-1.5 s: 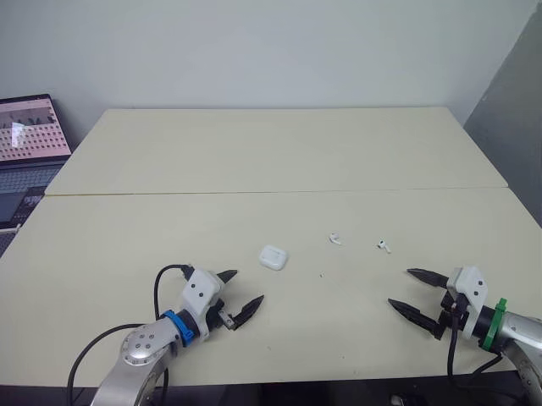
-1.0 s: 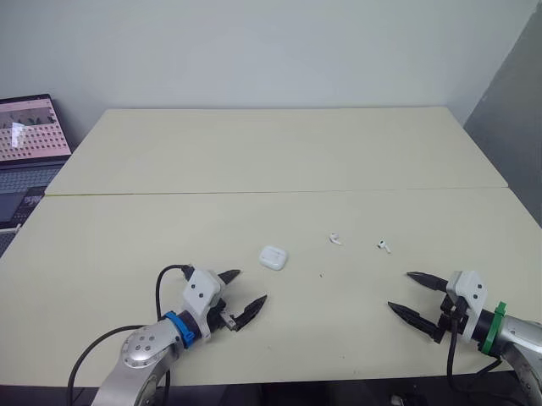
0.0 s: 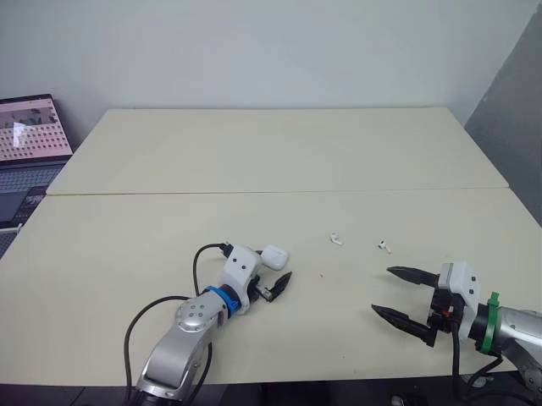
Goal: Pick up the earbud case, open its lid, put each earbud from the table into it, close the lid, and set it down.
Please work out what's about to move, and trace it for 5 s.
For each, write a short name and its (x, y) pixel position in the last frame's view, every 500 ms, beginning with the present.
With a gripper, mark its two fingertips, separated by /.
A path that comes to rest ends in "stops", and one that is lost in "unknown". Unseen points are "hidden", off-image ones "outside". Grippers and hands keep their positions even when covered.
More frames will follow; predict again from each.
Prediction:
white earbud case: (274, 257) (299, 249) (324, 241) (344, 236) (346, 238) (345, 247) (341, 266) (336, 276) stops
left gripper: (265, 251)/(292, 271) (291, 240)/(315, 263) (317, 228)/(338, 255) (338, 219)/(357, 249) (340, 221)/(359, 253) (338, 231)/(355, 264) (331, 251)/(340, 288) (331, 261)/(338, 300) (334, 265)/(341, 300) (333, 271)/(338, 292) (332, 272)/(337, 285)
right gripper: (386, 269)/(371, 305) (376, 254)/(362, 279) (366, 238)/(352, 253) (358, 228)/(345, 233) (359, 236)/(349, 240) (358, 246)/(350, 251) (353, 259)/(347, 271) (347, 266)/(343, 281) (344, 267)/(340, 282) (343, 266)/(340, 284) (345, 259)/(342, 285)

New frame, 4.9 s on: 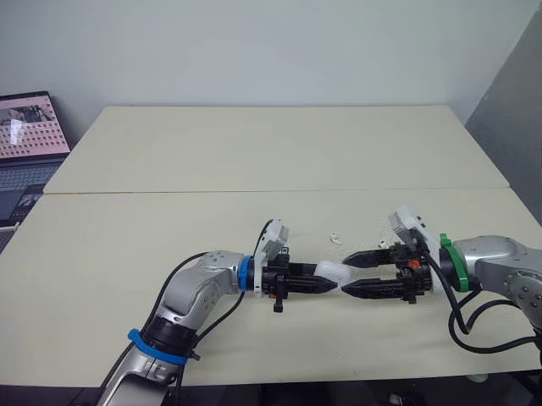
white earbud case: (333, 275) (328, 275) (323, 275) (318, 276) (300, 263) (286, 255) (278, 252) (278, 251) (285, 254) stops
white earbud: (335, 239) (335, 239) (335, 239) (335, 239) (335, 239) (335, 239) (335, 239) (337, 243) (415, 309) hidden hidden
left gripper: (333, 271)/(338, 285) (329, 272)/(333, 286) (324, 273)/(328, 287) (320, 274)/(324, 288) (302, 262)/(307, 274) (289, 255)/(295, 265) (280, 251)/(287, 261) (279, 250)/(286, 260) (287, 253)/(294, 263) stops
right gripper: (342, 262)/(340, 288) (355, 246)/(347, 270) (367, 230)/(355, 252) (379, 214)/(362, 233) (382, 224)/(364, 244) (358, 223)/(342, 244) (333, 228)/(323, 246) (333, 239)/(330, 247) (405, 304)/(409, 316) (411, 306)/(415, 317) (418, 307)/(421, 319)

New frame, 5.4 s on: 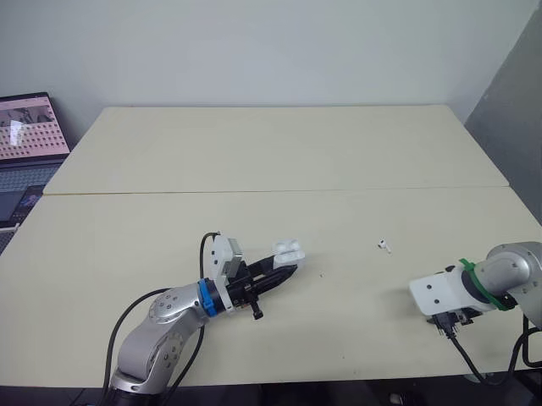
white earbud case: (289, 256) (291, 254) (297, 243) (314, 203) (313, 197) (312, 196) (311, 198) (308, 200) (304, 204) stops
white earbud: hidden hidden hidden (346, 188) (326, 183) (315, 190) (310, 195) (306, 198) stops
left gripper: (291, 255)/(298, 266) (293, 253)/(300, 264) (298, 241)/(305, 251) (315, 202)/(324, 208) (315, 197)/(324, 203) (314, 196)/(324, 204) (313, 198)/(323, 205) (309, 200)/(319, 208) (305, 204)/(315, 211) stops
right gripper: (423, 308)/(426, 321) (404, 294)/(408, 306) (382, 265)/(384, 275) (345, 183)/(338, 190) (325, 180)/(319, 186) (315, 185)/(308, 192) (313, 188)/(300, 197) (333, 185)/(314, 197) (344, 182)/(323, 199) (301, 203)/(295, 213) (293, 211)/(291, 216)

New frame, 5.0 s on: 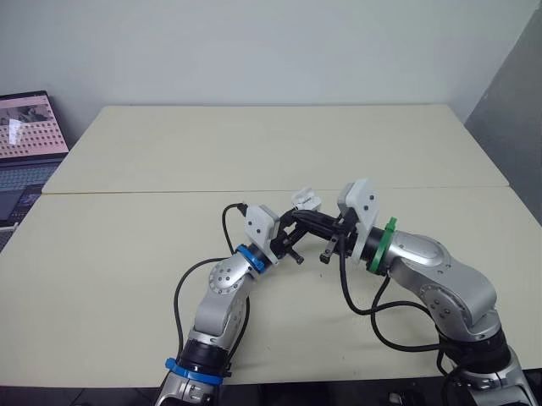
white earbud case: (307, 205) (306, 205) (305, 205) (306, 205) (308, 206) (309, 207) (310, 209) (312, 212) (314, 214) (316, 217) (302, 236)
white earbud: (303, 201) (303, 202) (302, 202) (302, 203) (305, 204) (305, 205) (306, 209) (308, 212) (308, 216) (310, 219) (297, 238)
left gripper: (307, 205)/(317, 213) (307, 205)/(317, 213) (307, 205)/(317, 212) (308, 205)/(318, 213) (309, 206)/(319, 215) (309, 207)/(319, 216) (311, 210)/(320, 219) (312, 212)/(321, 223) (313, 214)/(322, 225) (315, 217)/(325, 228) (302, 235)/(311, 245)
right gripper: (293, 211)/(291, 216) (297, 208)/(296, 212) (301, 204)/(300, 208) (301, 206)/(299, 209) (297, 212)/(295, 215) (298, 212)/(297, 216) (300, 215)/(299, 219) (302, 219)/(300, 222) (307, 219)/(305, 223) (312, 223)/(311, 227) (372, 229)/(361, 240)

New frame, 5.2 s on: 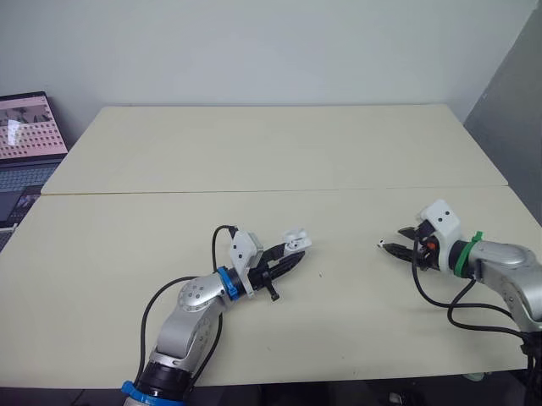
white earbud case: (296, 244) (299, 247) (301, 258) (307, 261) (309, 257) (309, 257) (311, 254) (311, 232) (311, 221) stops
white earbud: (291, 245) (294, 249) (296, 259) (301, 262) (303, 258) (303, 258) (305, 255) (307, 232) (308, 221) stops
white earbud: (384, 246) (386, 248) (405, 274) (419, 312) (422, 314) hidden hidden (346, 186) (329, 197) (322, 208) (322, 215)
left gripper: (296, 242)/(306, 251) (299, 246)/(307, 256) (301, 256)/(309, 268) (306, 259)/(315, 272) (308, 255)/(317, 269) (308, 255)/(317, 269) (311, 253)/(319, 266) (312, 229)/(321, 239) (313, 220)/(322, 228) stops
right gripper: (397, 231)/(382, 245) (385, 243)/(377, 251) (402, 268)/(402, 279) (413, 303)/(420, 320) (418, 304)/(422, 326) (416, 308)/(417, 322) (398, 279)/(397, 288) (357, 202)/(351, 210) (328, 191)/(321, 198) (325, 197)/(314, 207) (333, 195)/(308, 217)

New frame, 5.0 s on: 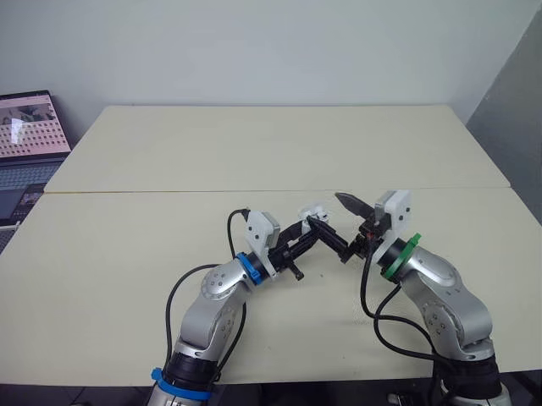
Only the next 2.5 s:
white earbud case: (315, 220) (322, 236) (324, 255) (325, 261) (320, 253) (313, 261)
white earbud: (309, 221) (316, 236) (318, 255) hidden hidden hidden
white earbud: (322, 216) (330, 233) (333, 255) hidden hidden hidden
left gripper: (315, 219)/(324, 228) (324, 235)/(331, 247) (324, 255)/(332, 269) (325, 255)/(333, 270) (321, 248)/(327, 260) (318, 258)/(324, 270)
right gripper: (335, 194)/(307, 217) (359, 187)/(355, 192) (340, 230)/(338, 234) (338, 244)/(336, 247) (337, 233)/(335, 236) (369, 241)/(368, 244)

